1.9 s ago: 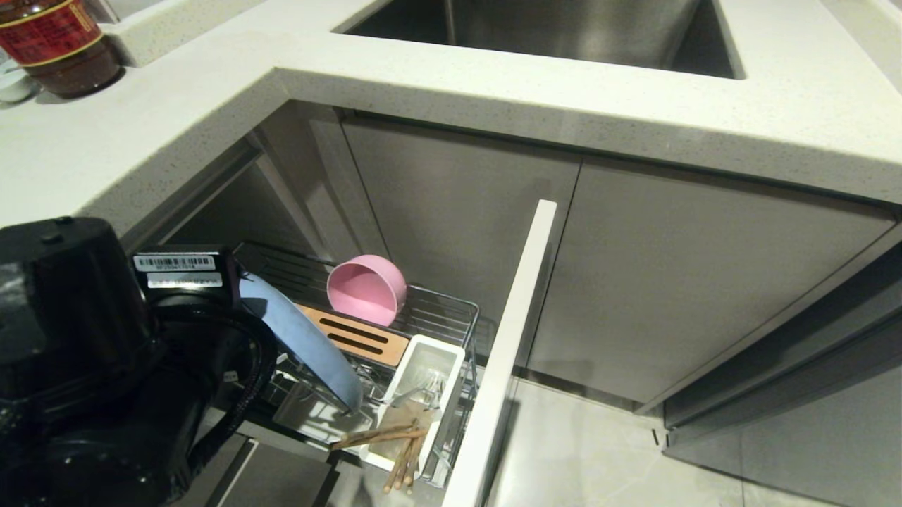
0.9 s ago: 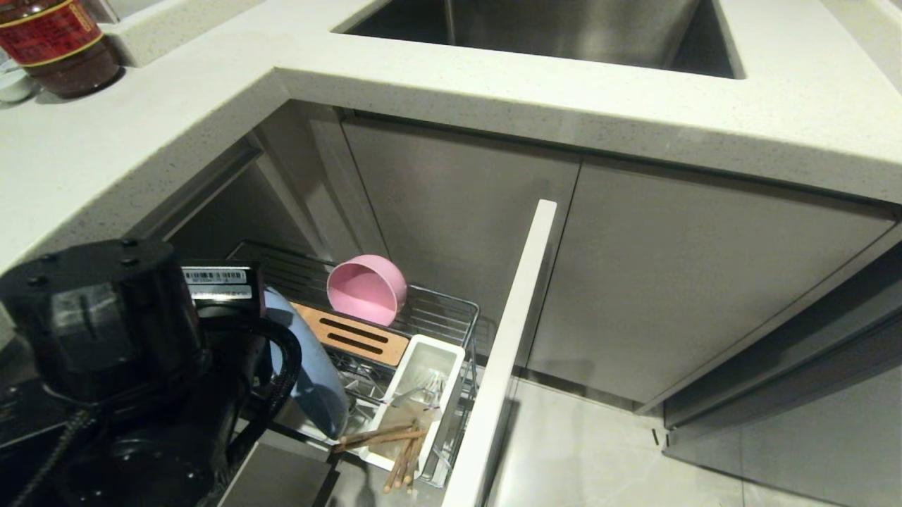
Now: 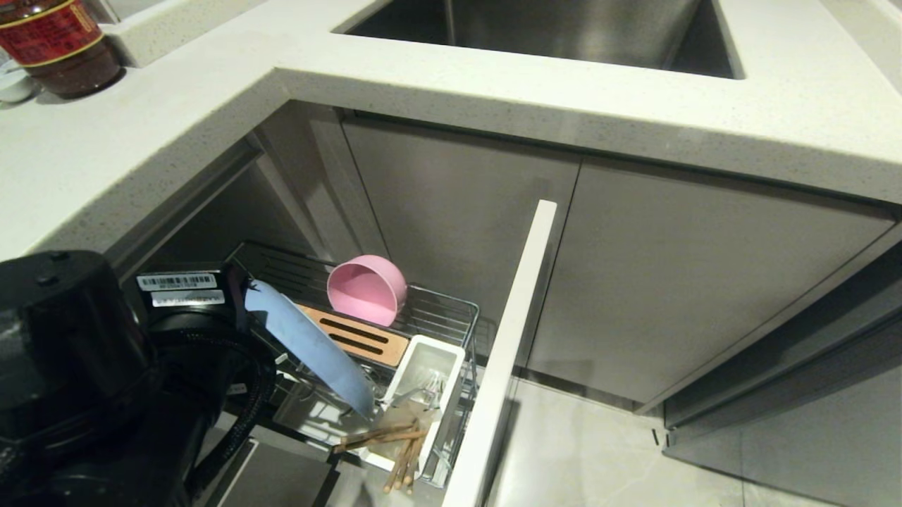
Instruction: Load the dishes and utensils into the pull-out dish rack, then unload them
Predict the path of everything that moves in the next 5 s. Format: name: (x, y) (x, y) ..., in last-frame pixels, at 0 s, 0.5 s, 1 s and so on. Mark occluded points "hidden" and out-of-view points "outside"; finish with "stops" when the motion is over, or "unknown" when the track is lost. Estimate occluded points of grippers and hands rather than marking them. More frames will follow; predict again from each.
robot's left gripper: (234, 296) (243, 304) (247, 309) (265, 321) (268, 321) (266, 318) (253, 322) (207, 285) (98, 133) outside outside

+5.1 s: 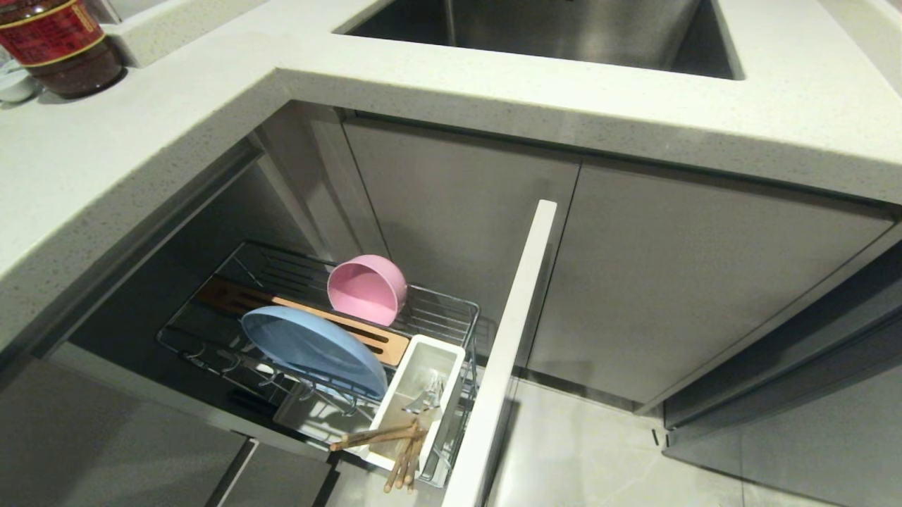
robot's left gripper: outside outside outside outside outside outside outside outside (20, 117) (190, 263) (263, 324)

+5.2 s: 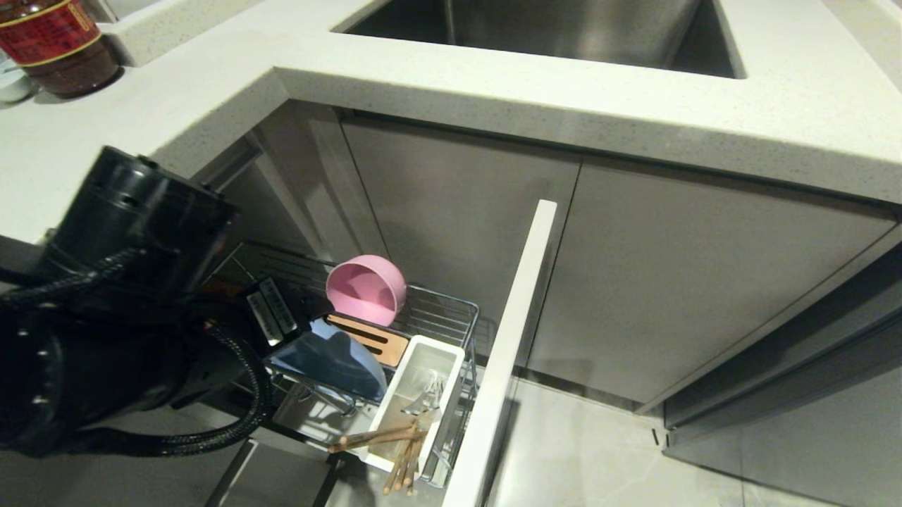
blue plate: (313, 351) (309, 351) (303, 352) (296, 350) (268, 292) (202, 180) (117, 51) hidden hidden hidden hidden
robot's left gripper: (276, 334) (307, 347) (312, 342) (313, 340) (307, 296) (226, 180) outside outside outside stops

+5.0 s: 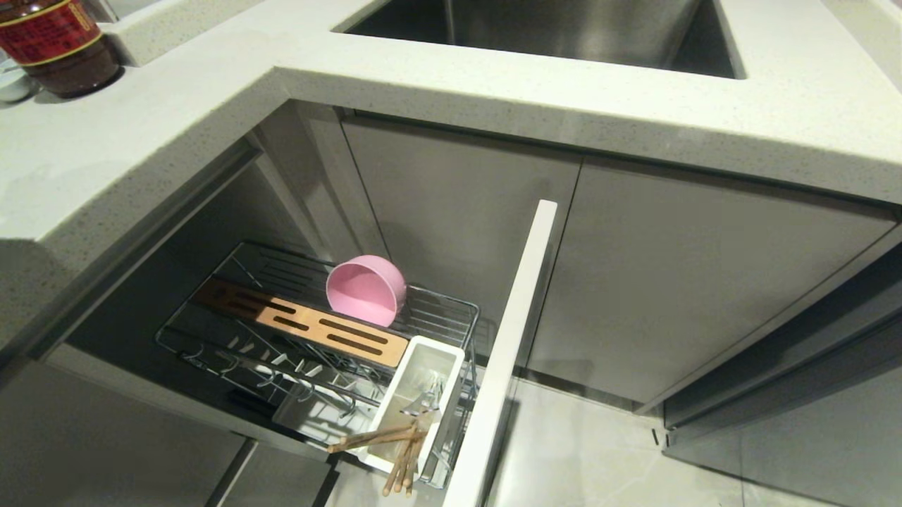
pink bowl: (366, 290) (366, 290) (366, 290) (366, 290) (366, 290) (366, 290) (366, 290) (366, 290) (366, 290) (362, 283) (332, 244)
robot's left gripper: outside outside outside outside outside (226, 179) (325, 245) (378, 282) (387, 281) (384, 269) (370, 224)

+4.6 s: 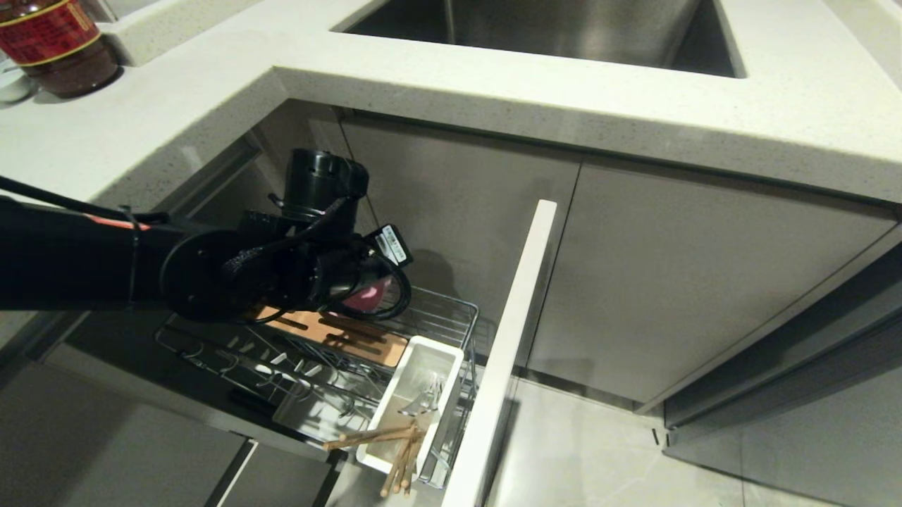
pink bowl: (361, 282) (325, 234) hidden hidden hidden hidden hidden hidden hidden hidden hidden
robot's left gripper: (383, 263) (361, 206) (123, 37) outside outside outside outside outside outside outside outside

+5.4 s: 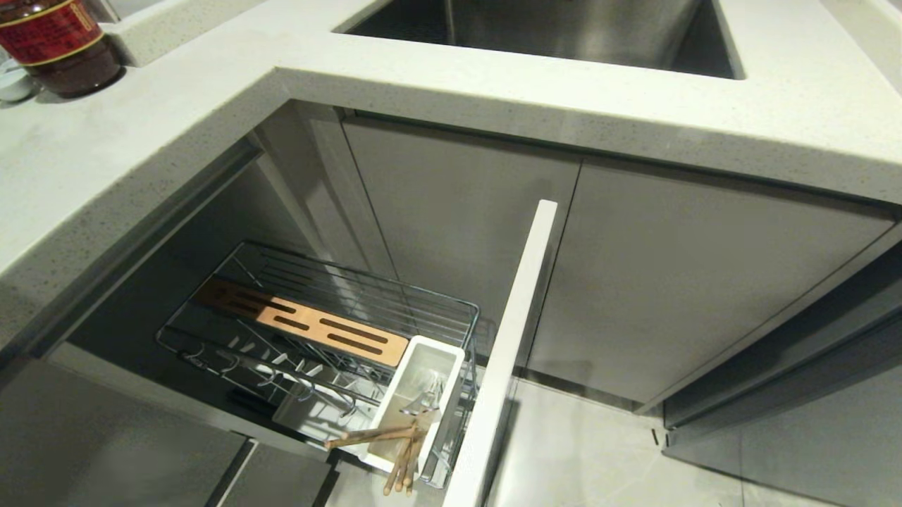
wooden chopstick: (378, 437) (378, 437) (378, 437) (378, 437) (378, 437) (378, 437) (379, 436) (383, 434) (373, 432) (340, 420) (307, 407)
robot's left gripper: outside (138, 119) (312, 322) (349, 375) (346, 412) (332, 441) (342, 448) (361, 445) (347, 448) (305, 431) (224, 416)

